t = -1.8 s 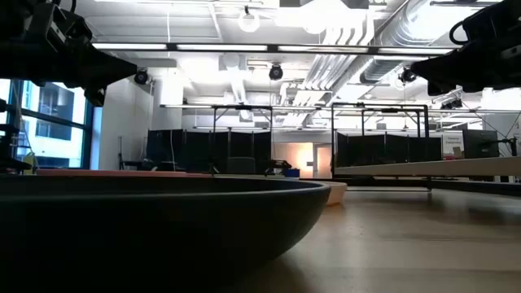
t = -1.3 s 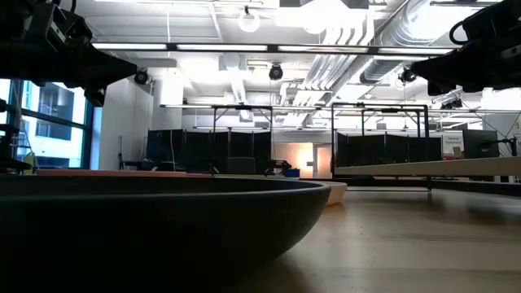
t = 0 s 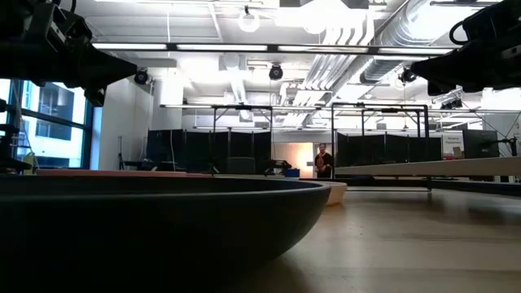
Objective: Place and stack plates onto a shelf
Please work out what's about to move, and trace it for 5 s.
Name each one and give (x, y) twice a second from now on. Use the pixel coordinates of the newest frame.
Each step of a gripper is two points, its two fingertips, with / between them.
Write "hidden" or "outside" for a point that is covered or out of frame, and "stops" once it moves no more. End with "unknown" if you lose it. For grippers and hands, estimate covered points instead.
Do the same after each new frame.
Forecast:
peach plate: (274, 191) (274, 191) (274, 191) (274, 191) (274, 191) (274, 191) (274, 191) (279, 187) (309, 178) (356, 168) (402, 158)
robot's right gripper: (410, 71)/(410, 71) (410, 71)/(410, 71) (414, 41)/(414, 41) (399, 0)/(399, 0) (325, 88)/(336, 101) (308, 166)/(324, 169) (308, 191)/(322, 191) (316, 191)/(317, 191) (304, 131)/(304, 131) (395, 124)/(395, 124) (452, 151)/(452, 151)

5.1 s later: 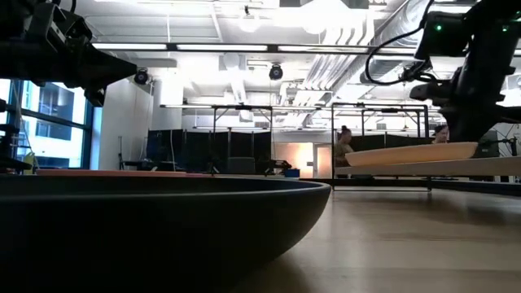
coral orange plate: (112, 182) (112, 182) (112, 182) (112, 182) (112, 182) (112, 182) (112, 182) (112, 182) (112, 182) (112, 182) (141, 182)
robot's left gripper: (138, 70)/(138, 70) (138, 70)/(138, 70) (138, 70)/(138, 70) (138, 70)/(138, 70) (138, 53)/(138, 53) outside (57, 99)/(71, 82) (38, 142)/(64, 137) (27, 166)/(59, 164) (38, 182)/(69, 181) (82, 177)/(83, 177)
robot's right gripper: (450, 154)/(450, 154) (450, 155)/(450, 155) (444, 129)/(458, 132) (337, 27)/(342, 43) outside outside outside outside outside/(316, 2) stops

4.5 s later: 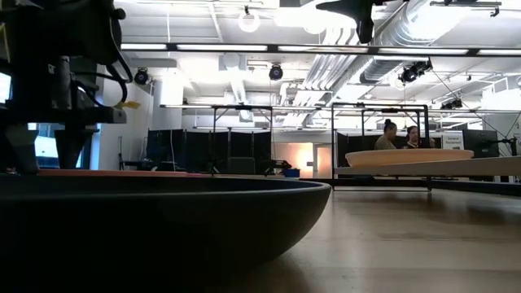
coral orange plate: (112, 182) (141, 182) (172, 116) (263, 53) (379, 34) (459, 76) (480, 108) (486, 119) (491, 130) (493, 134) (493, 134)
robot's left gripper: (38, 182)/(69, 181) (82, 177)/(83, 177) (127, 121)/(127, 121) (204, 70)/(205, 70) (311, 67)/(311, 67) (372, 118)/(372, 118) (384, 139)/(385, 138) (392, 124)/(402, 114) (342, 84)/(355, 69) (240, 18)/outside (207, 4)/outside
robot's right gripper: outside/(317, 5) outside/(317, 6) outside/(316, 1) outside outside outside outside outside outside outside outside

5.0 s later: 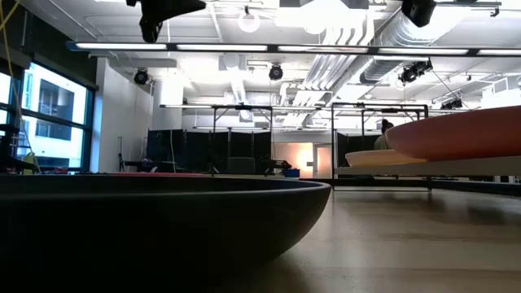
pale green plate: (253, 182) (253, 182) (253, 182) (253, 182) (253, 182) (253, 182) (253, 176) (252, 139) (264, 84) (354, 76) (375, 98)
robot's left gripper: (207, 4)/outside (209, 9)/outside (217, 111)/(228, 105) (212, 182)/(224, 177) (221, 178)/(232, 172) (214, 185)/(225, 180) (219, 187)/(220, 186) (211, 137)/(211, 137) (220, 98)/(220, 98) (303, 98)/(303, 98) (316, 115)/(316, 115)
robot's right gripper: outside outside outside outside outside outside outside outside outside (387, 0)/(392, 18) (415, 66)/(426, 78)

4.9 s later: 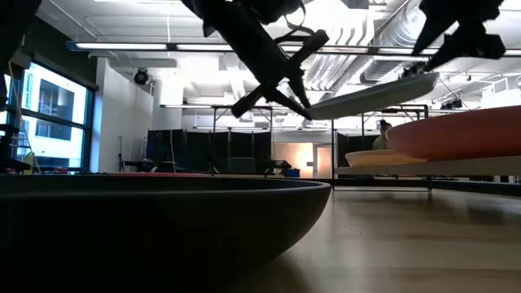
pale green plate: (372, 97) (388, 101) (405, 104) (421, 108) (417, 123) (414, 138) (412, 146) stops
robot's left gripper: (313, 116)/(313, 116) (327, 133)/(327, 133) (338, 133)/(338, 133) (361, 131)/(361, 131) (350, 136)/(353, 135) (349, 135)/(360, 126) (334, 94)/(347, 84) (272, 59)/(282, 44) (222, 3)/outside (200, 63)/(209, 52) (140, 159)/(155, 152)
robot's right gripper: (412, 58)/(423, 70) (415, 63)/(426, 76) (405, 48)/(415, 62) (399, 40)/(408, 55) (398, 40)/(408, 55) (398, 40)/(408, 55) (398, 40)/(407, 54) (393, 47)/(402, 62) (364, 11)/(368, 29) stops

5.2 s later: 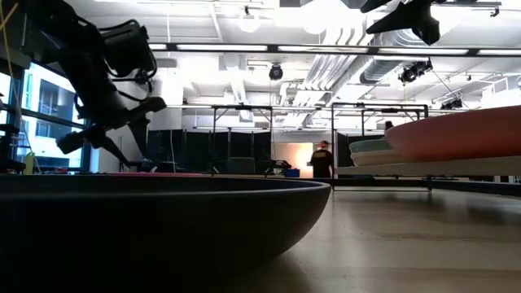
coral orange plate: (493, 134) (493, 134) (493, 134) (493, 134) (493, 134) (493, 134) (493, 134) (499, 134) (510, 133) stops
dark pink plate: (161, 180) (161, 180) (166, 174) (197, 131) (247, 55) (423, 47) (482, 81) (496, 93) (515, 91) (512, 109) (510, 119)
robot's left gripper: (132, 165)/(146, 157) (125, 180)/(139, 172) (142, 184)/(147, 181) (168, 142)/(168, 142) (189, 88)/(189, 88) (321, 82)/(321, 82) (376, 101)/(379, 99) (383, 94)/(393, 84) (417, 51)/(438, 15) (334, 43)/(348, 20) outside
robot's right gripper: (361, 14)/(366, 31) (361, 16)/(366, 32) (360, 15)/(366, 31) (360, 13)/(366, 30) (360, 13)/(366, 30) outside outside outside outside/(369, 1) outside outside/(364, 5)

